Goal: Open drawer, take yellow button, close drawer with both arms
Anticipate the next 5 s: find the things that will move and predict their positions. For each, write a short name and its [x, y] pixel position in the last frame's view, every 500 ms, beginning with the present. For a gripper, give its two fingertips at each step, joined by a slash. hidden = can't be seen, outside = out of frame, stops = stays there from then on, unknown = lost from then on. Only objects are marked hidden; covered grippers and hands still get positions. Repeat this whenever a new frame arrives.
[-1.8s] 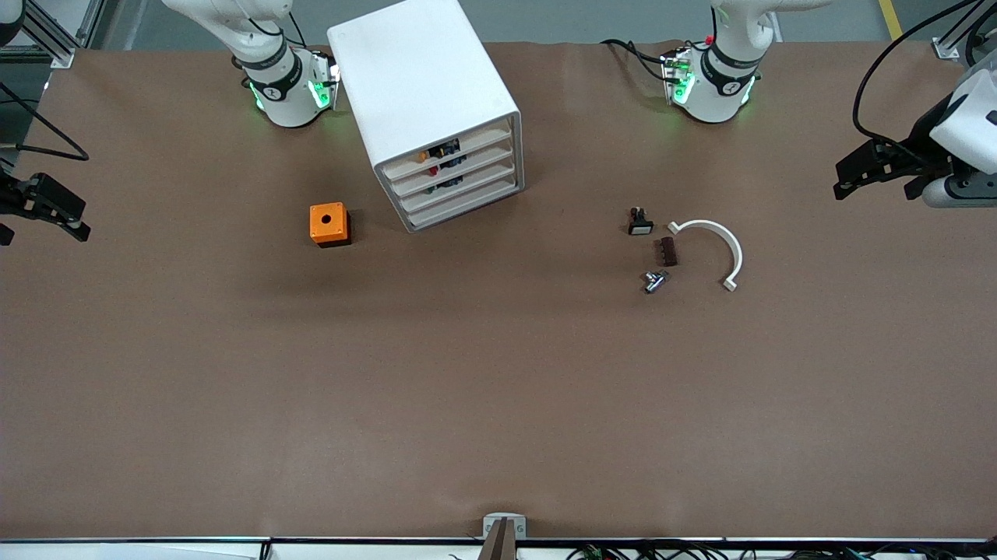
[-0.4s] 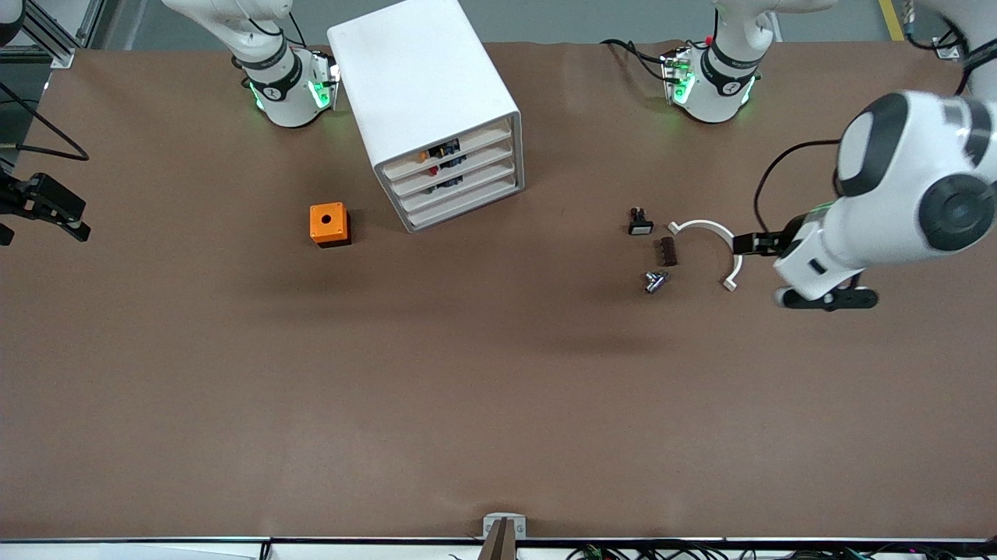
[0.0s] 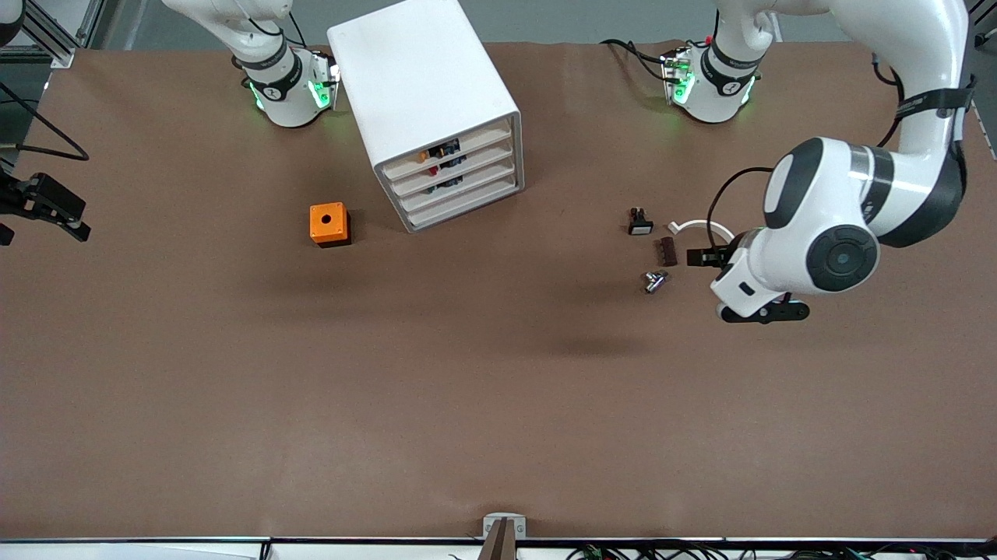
robot's left gripper: [697, 256]/[748, 253] [643, 253]/[687, 232] [590, 253]/[619, 215] [553, 242]/[566, 200] [517, 213]/[521, 178] [501, 180]/[502, 153] [490, 159]/[491, 135] [486, 143]/[487, 124] [483, 132]/[483, 125] [482, 131]/[482, 127] [489, 143]/[489, 139]

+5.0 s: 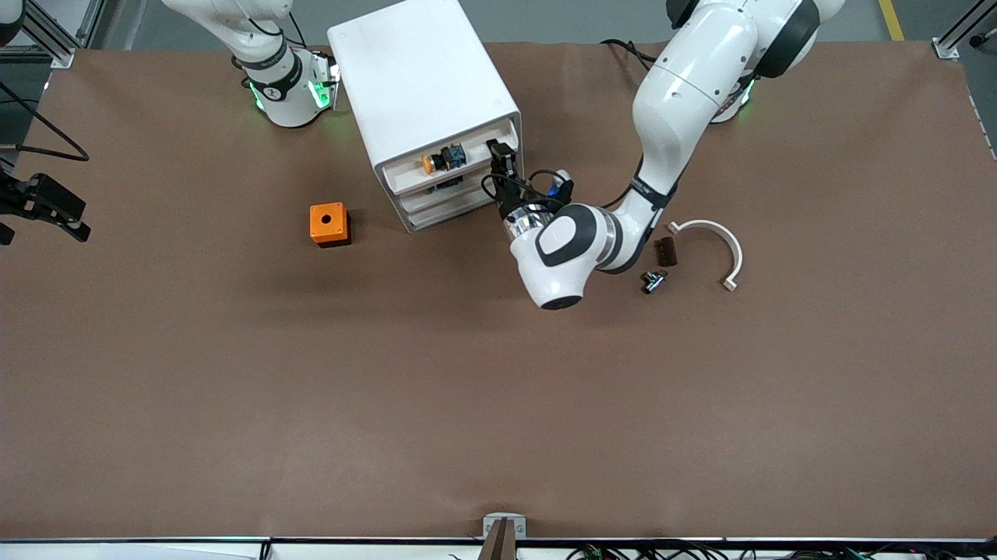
white top drawer: [435, 121] [447, 147] [451, 154] [454, 160] stops
yellow push button with dark body: [444, 159] [457, 184] [460, 192] [463, 199] [466, 204] [466, 204] [466, 204] [466, 204] [466, 204] [464, 202] [436, 208]
robot's left gripper: [489, 144]/[489, 140] [502, 171]/[502, 166] [510, 187]/[511, 181] [512, 194]/[513, 182] [507, 220]/[520, 185] [510, 239]/[537, 200] [514, 264]/[546, 228] [513, 287]/[548, 256] [520, 307]/[558, 280] [513, 300]/[554, 277] [510, 288]/[551, 266]
robot's right gripper: [14, 239]/[85, 236] [34, 232]/[97, 241] [119, 226]/[168, 250] [168, 238]/[210, 268] [240, 245]/[279, 278] [332, 209]/[365, 246] [414, 192]/[441, 230] [445, 183]/[471, 218] [454, 186]/[476, 215] [459, 194]/[472, 211] [443, 198]/[454, 213]

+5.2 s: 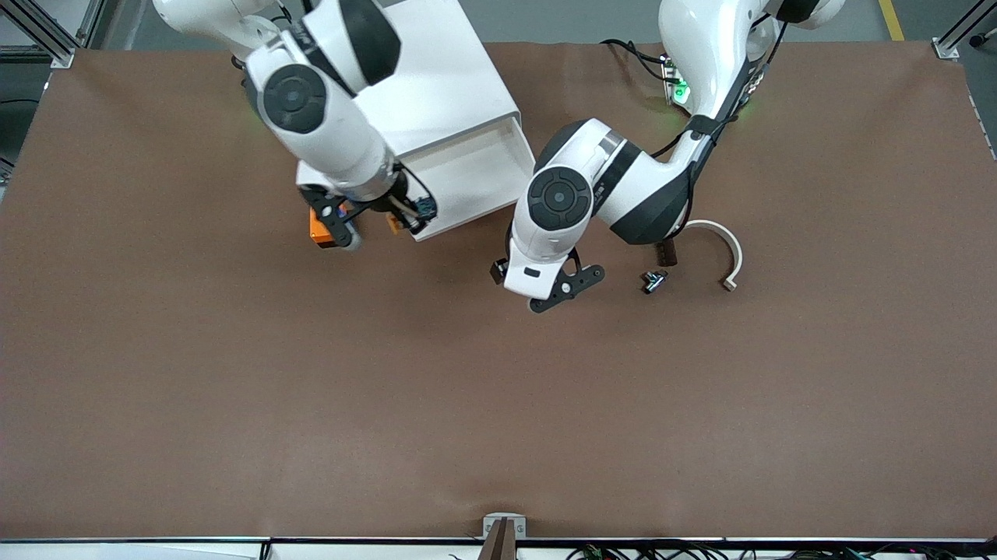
white top drawer: [456, 165] [456, 165] [454, 162] [445, 143] [435, 123] [430, 112] stops
yellow push button with dark body: [413, 215] [300, 260] [211, 305] [195, 338] [204, 347] stops
robot's left gripper: [508, 274]/[550, 252] [493, 249]/[534, 227] [471, 225]/[513, 206] [457, 207]/[498, 189] [439, 186]/[480, 167] [428, 178]/[466, 158] [425, 179]/[464, 158] [447, 221]/[486, 198] [533, 238]/[583, 222] [644, 218]/[702, 211] [788, 181]/[846, 183]
robot's right gripper: [406, 210]/[418, 225] [294, 256]/[310, 267] [204, 300]/[223, 306] [181, 340]/[199, 342] [197, 345]/[214, 347] [202, 347]/[219, 347] [177, 359]/[218, 357] [136, 354]/[184, 351] [94, 314]/[148, 312] [81, 268]/[140, 269] [51, 233]/[117, 235]

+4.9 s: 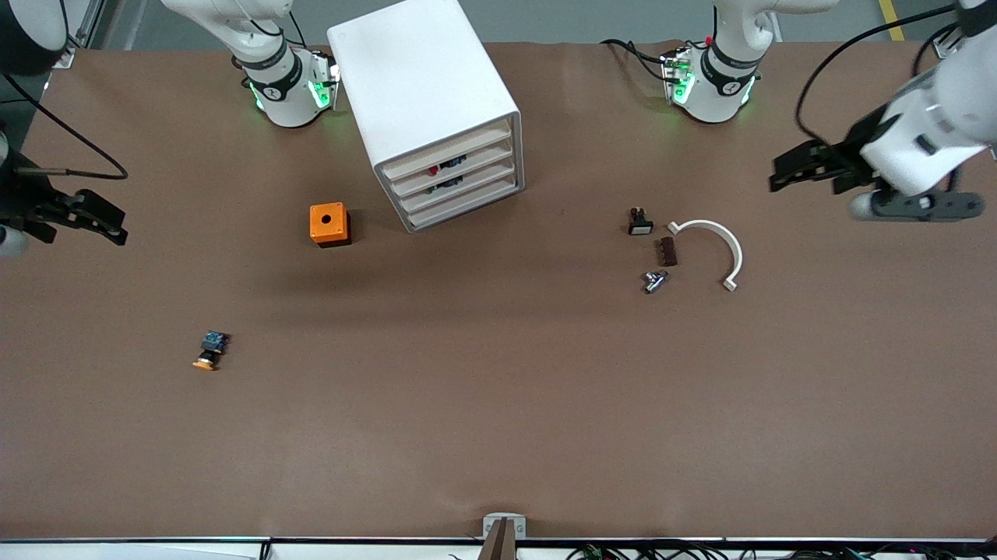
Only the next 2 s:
robot's left gripper: [772, 186]/[830, 188] [804, 178]/[863, 180] [831, 183]/[891, 183] [839, 188]/[901, 186] [837, 189]/[899, 187]
robot's right gripper: [56, 237]/[122, 239] [40, 227]/[107, 231] [33, 228]/[102, 231] [18, 226]/[89, 229] [18, 225]/[88, 229]

